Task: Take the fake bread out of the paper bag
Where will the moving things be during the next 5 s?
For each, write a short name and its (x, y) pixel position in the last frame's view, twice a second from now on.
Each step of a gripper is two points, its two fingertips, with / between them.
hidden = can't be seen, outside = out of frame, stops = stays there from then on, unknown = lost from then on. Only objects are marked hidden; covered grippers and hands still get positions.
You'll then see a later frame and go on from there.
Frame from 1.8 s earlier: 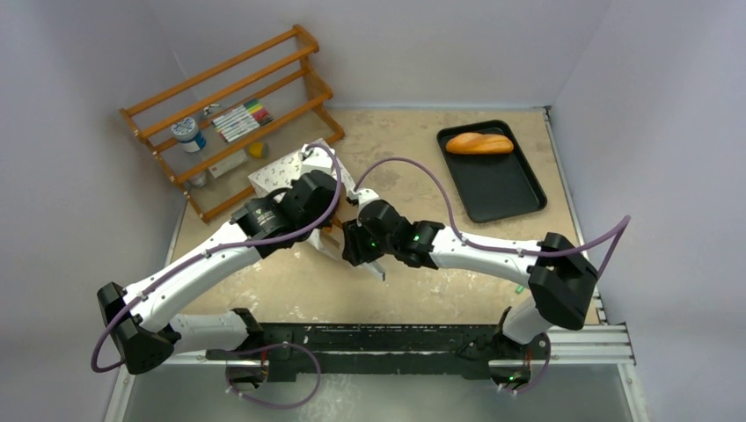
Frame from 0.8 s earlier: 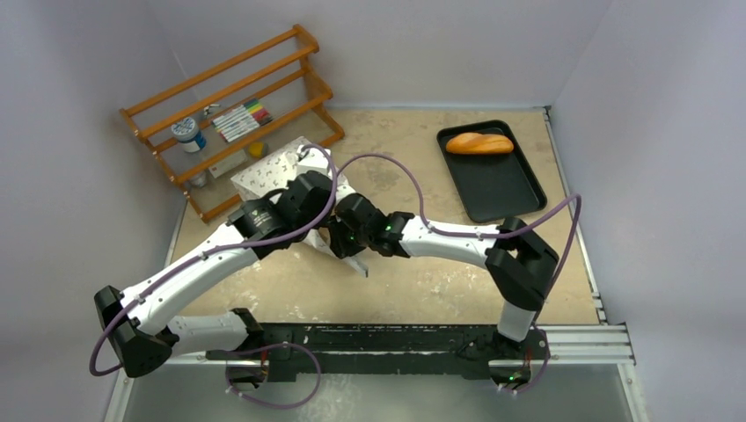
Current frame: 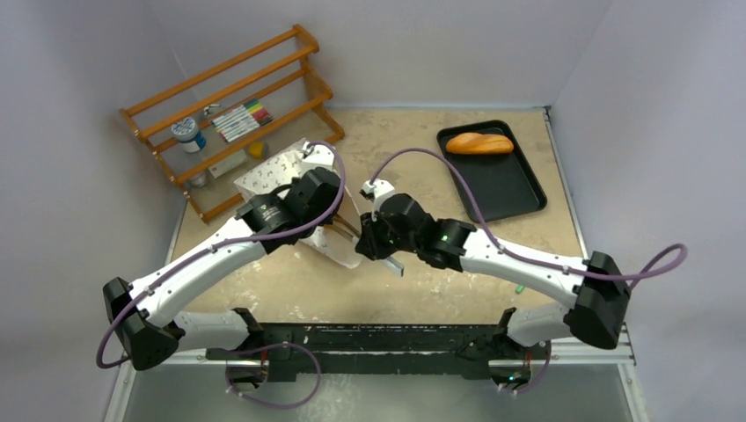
white patterned paper bag: (303, 200) (308, 198) (318, 185) (326, 171) (330, 157) (327, 164) (329, 174) stops
braided fake bread: hidden (329, 192) (353, 184) (379, 171) (404, 156) (415, 133) (475, 129) (491, 144) (490, 158) stops
metal tongs with white handle: (361, 238) (383, 240) (405, 240) (425, 239) (440, 236) (422, 211) (446, 181) (458, 177) stops
robot's left gripper: (320, 205)/(321, 205) (325, 199)/(326, 200) (329, 180)/(330, 180) (347, 159)/(348, 158) (341, 138)/(342, 137) (331, 148)/(332, 148) (323, 156)/(324, 155) stops
robot's right gripper: (359, 246)/(364, 243) (379, 243)/(384, 240) (402, 245)/(409, 243) (422, 247)/(428, 245) (433, 242)/(439, 241) (412, 214)/(419, 215) (441, 172)/(445, 177) (460, 183)/(462, 189) (452, 181)/(453, 187) (451, 174)/(453, 188) (451, 171)/(453, 187)

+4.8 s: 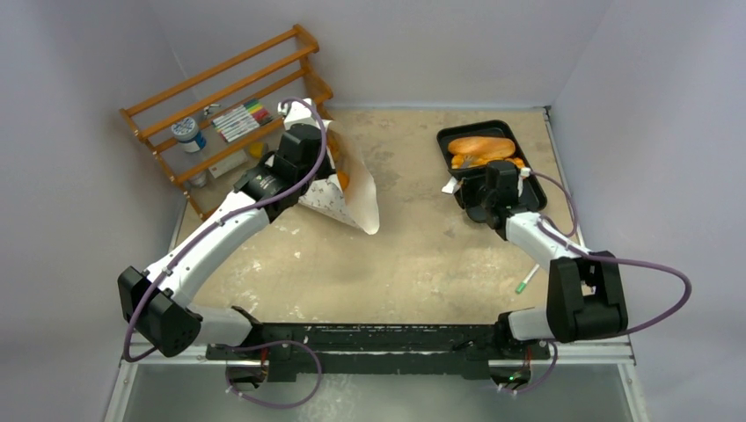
metal tongs with white handle: (459, 175) (460, 177) (461, 176) (460, 180) (440, 211) (429, 221) (421, 225) (420, 226) (421, 226) (402, 220) (417, 235)
robot's right gripper: (451, 171)/(453, 187) (452, 174)/(454, 191) (455, 171)/(456, 187) (458, 177)/(459, 190) (456, 184)/(458, 197) (435, 202)/(443, 215) (417, 224)/(432, 235) (413, 225)/(427, 234) (417, 227)/(422, 229) (401, 217)/(405, 218) (414, 233)/(423, 232)

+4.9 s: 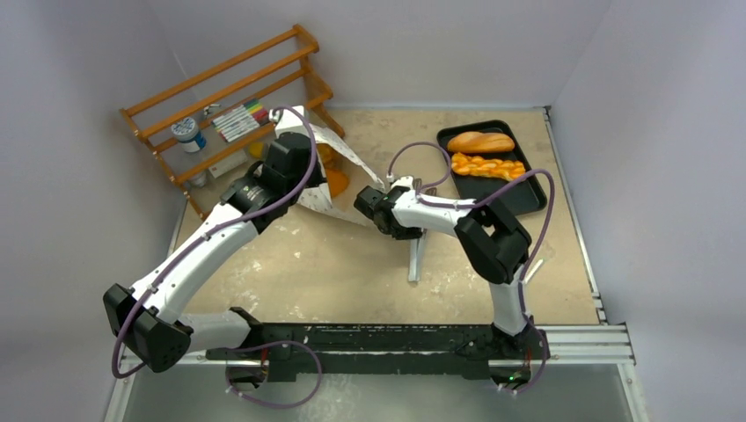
metal tongs with white handle: (418, 235) (409, 233) (408, 232) (407, 231) (405, 231) (405, 230) (416, 230) (418, 224) (400, 235) (380, 251) (375, 256)
robot's left gripper: (317, 164)/(318, 164) (316, 164)/(317, 164) (316, 164)/(317, 164) (316, 165)/(317, 165) (316, 165)/(317, 165) (315, 166)/(316, 166) (314, 177)/(315, 177) (316, 177)/(317, 177) (320, 179)/(321, 179) (325, 182)/(326, 182) (319, 188)/(320, 188)
robot's right gripper: (415, 233)/(421, 232) (399, 223)/(415, 223) (401, 239)/(430, 243) (392, 245)/(420, 249) (397, 241)/(416, 245) (402, 240)/(407, 241) (412, 240)/(419, 241) (419, 241)/(425, 241) (402, 253)/(409, 250) (386, 269)/(392, 265) (382, 275)/(388, 272)

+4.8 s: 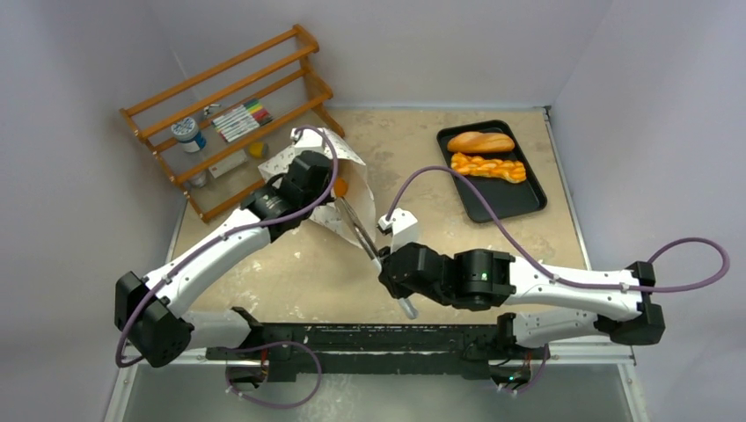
white patterned paper bag: (321, 185) (318, 194) (315, 199) (314, 202) (315, 203) (316, 203) (316, 203) (316, 200) (312, 197) stops
metal tongs with white handle: (375, 256) (374, 255) (364, 249) (353, 239) (349, 227) (351, 220) (352, 216) (354, 212) (348, 240) stops
round orange fake bread: (332, 188) (329, 193) (328, 197) (327, 198) (326, 198) stops
robot's left gripper: (323, 185)/(324, 185) (312, 192)/(313, 192) (308, 200)/(309, 200) (308, 202)/(309, 202) (306, 203)/(307, 203) (306, 206)/(307, 206) (306, 206)/(307, 206) (306, 207)/(307, 207) (307, 207)/(308, 207) (307, 207)/(308, 208) (312, 203)/(313, 203)
robot's right gripper: (382, 274)/(388, 271) (380, 273)/(386, 270) (360, 266)/(367, 263) (352, 252)/(361, 249) (344, 240)/(355, 237) (350, 236)/(361, 233) (350, 230)/(364, 225) (355, 228)/(369, 222) (353, 224)/(369, 216) (350, 224)/(366, 215) (338, 244)/(357, 232)

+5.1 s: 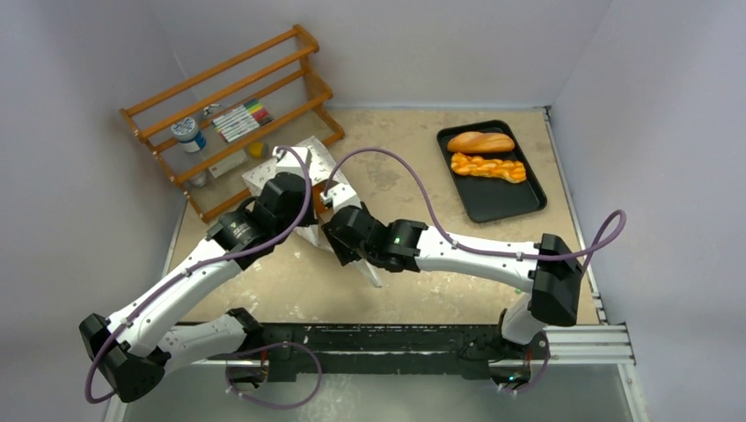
metal tongs with white handle: (346, 245) (347, 246) (348, 249) (348, 254) (346, 260) (345, 260) (349, 261) (349, 254) (350, 247) (353, 251) (357, 255)
robot's left gripper: (312, 203)/(313, 203) (319, 213)/(320, 213) (322, 219)/(323, 219) stops
robot's right gripper: (340, 245)/(358, 233) (347, 250)/(366, 239) (344, 262)/(364, 249) (344, 264)/(364, 251) (342, 267)/(357, 257) (344, 265)/(355, 258) (346, 268)/(356, 261) (348, 266)/(355, 260) (349, 252)/(355, 248) (350, 258)/(356, 254) (353, 259)/(365, 254)

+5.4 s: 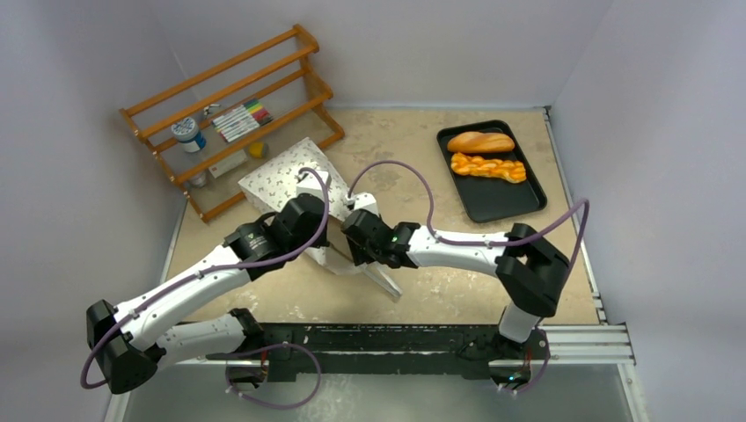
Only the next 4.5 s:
metal tongs with white handle: (360, 258) (360, 259) (360, 260) (360, 260) (360, 260) (358, 258) (357, 255) (353, 250) (350, 244) (347, 239)
robot's right gripper: (357, 252)/(372, 246) (347, 258)/(377, 242) (352, 267)/(377, 250) (356, 275)/(379, 258) (364, 271)/(384, 258) (367, 272)/(375, 266) (363, 270)/(371, 265) (359, 262)/(368, 256) (354, 257)/(363, 252) (348, 252)/(357, 247)

